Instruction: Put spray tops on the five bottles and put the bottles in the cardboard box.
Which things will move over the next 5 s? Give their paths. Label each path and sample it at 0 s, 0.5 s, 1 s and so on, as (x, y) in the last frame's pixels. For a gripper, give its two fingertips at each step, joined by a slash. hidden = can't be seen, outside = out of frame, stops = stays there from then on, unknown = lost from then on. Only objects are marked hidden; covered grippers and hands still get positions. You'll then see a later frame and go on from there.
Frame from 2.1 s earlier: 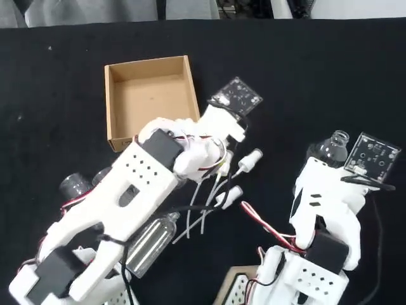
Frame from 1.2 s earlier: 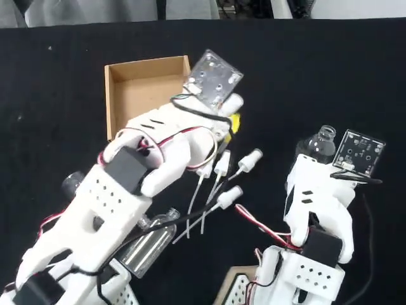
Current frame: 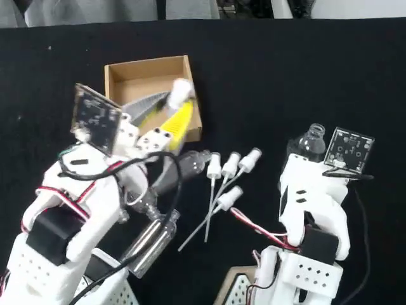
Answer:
white spray top with tube: (175, 111) (162, 119) (155, 124) (147, 129) (128, 122) (115, 116) (116, 112) (115, 110) (118, 111) (122, 113) (125, 113)
clear plastic bottle: (307, 151) (306, 151) (291, 146) (276, 141) (246, 132) (220, 131) (210, 139) (198, 147) (190, 152) (188, 154) (187, 154)
left gripper: (171, 93)/(192, 100) (156, 102)/(178, 106) (147, 110)/(170, 114) (138, 118)/(162, 123) (114, 115)/(139, 115) (98, 112)/(121, 107) (94, 112)/(117, 103) (92, 111)/(115, 102) (95, 112)/(118, 102) (99, 112)/(123, 104) (102, 112)/(126, 104)
right gripper: (291, 140)/(324, 146) (289, 139)/(322, 145) (274, 136)/(307, 140) (258, 133)/(292, 135) (226, 126)/(261, 120) (200, 126)/(234, 114) (191, 136)/(222, 122) (179, 147)/(207, 128) (170, 153)/(197, 131) (167, 154)/(194, 133) (166, 155)/(192, 133)

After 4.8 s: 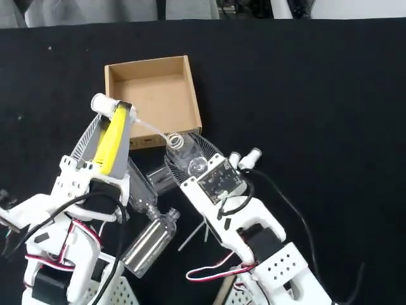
white spray top with tube: (125, 114) (127, 112) (132, 113) (141, 118) (149, 122) (157, 126) (164, 132) (171, 140) (174, 143) (177, 143) (181, 146)
left gripper: (102, 112)/(126, 104) (104, 112)/(127, 103) (111, 112)/(133, 104) (120, 115)/(142, 107) (130, 118)/(152, 112) (141, 122)/(162, 118) (149, 125)/(171, 122) (152, 126)/(176, 125) (141, 122)/(166, 120) (123, 116)/(148, 110) (132, 116)/(159, 114)

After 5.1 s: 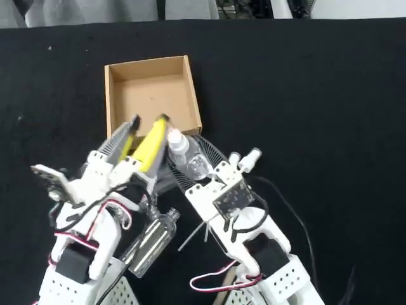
white spray top with tube: (181, 147) (194, 157) (188, 156) (188, 157) (187, 158) (188, 158) (190, 157) (192, 156) (181, 134) (162, 99) (148, 82)
clear plastic bottle: (192, 159) (192, 161) (189, 159) (189, 159) (189, 160) (189, 160) (191, 158) (193, 156) (183, 137) (165, 108) (152, 94)
left gripper: (138, 117)/(165, 116) (160, 129)/(188, 134) (153, 126)/(180, 130) (130, 130)/(156, 131) (106, 134)/(132, 132) (86, 138)/(109, 133) (78, 139)/(94, 136) (70, 140)/(78, 138) (67, 141)/(72, 139) stops
right gripper: (168, 159)/(195, 135) (169, 162)/(195, 137) (169, 162)/(195, 137) (169, 163)/(196, 139) (169, 164)/(196, 140) (170, 165)/(197, 141) (171, 162)/(199, 138) (173, 160)/(201, 134) (163, 141)/(192, 116) (145, 111)/(175, 87) (132, 95)/(162, 76)

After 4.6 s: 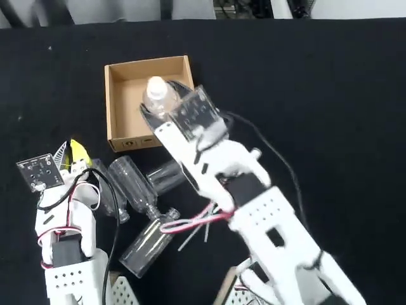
white spray top with tube: (158, 91) (146, 80) (134, 68) (125, 60) (120, 60) (119, 64) (118, 62) (121, 60) (122, 58) stops
clear plastic bottle: (162, 102) (149, 92) (137, 83) (128, 76) (122, 76) (122, 78) (121, 77) (124, 76) (125, 75) (127, 73) (128, 75)
right gripper: (141, 105)/(171, 81) (130, 93)/(160, 75) (120, 81)/(148, 69) (112, 73)/(139, 64) (108, 72)/(134, 64) (108, 74)/(133, 66) (107, 73)/(133, 65) (109, 69)/(135, 64) (110, 69)/(136, 64) (113, 73)/(138, 67) (118, 83)/(142, 73)

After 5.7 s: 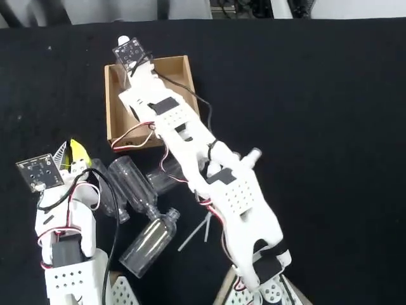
right gripper: (120, 88)/(145, 76) (123, 93)/(149, 79) (126, 91)/(152, 79) (138, 89)/(163, 77) (150, 89)/(174, 79) (161, 95)/(187, 86) (172, 108)/(201, 101) (181, 122)/(210, 117) (180, 130)/(208, 130) (175, 140)/(201, 147) (170, 151)/(193, 165)

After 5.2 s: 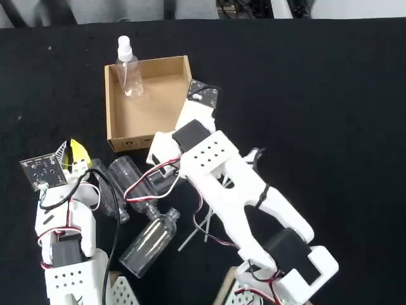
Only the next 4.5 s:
clear plastic bottle: (178, 172) (178, 172) (179, 173) (183, 173) (191, 174) (208, 174) (236, 166) (263, 167) (296, 172) (299, 184)
right gripper: (167, 155)/(190, 172) (168, 157)/(190, 176) (172, 158)/(192, 178) (177, 159)/(197, 178) (183, 160)/(206, 176) (198, 161)/(225, 170) (224, 157)/(251, 161) (249, 161)/(277, 159) (281, 167)/(308, 159) (284, 182)/(310, 170)

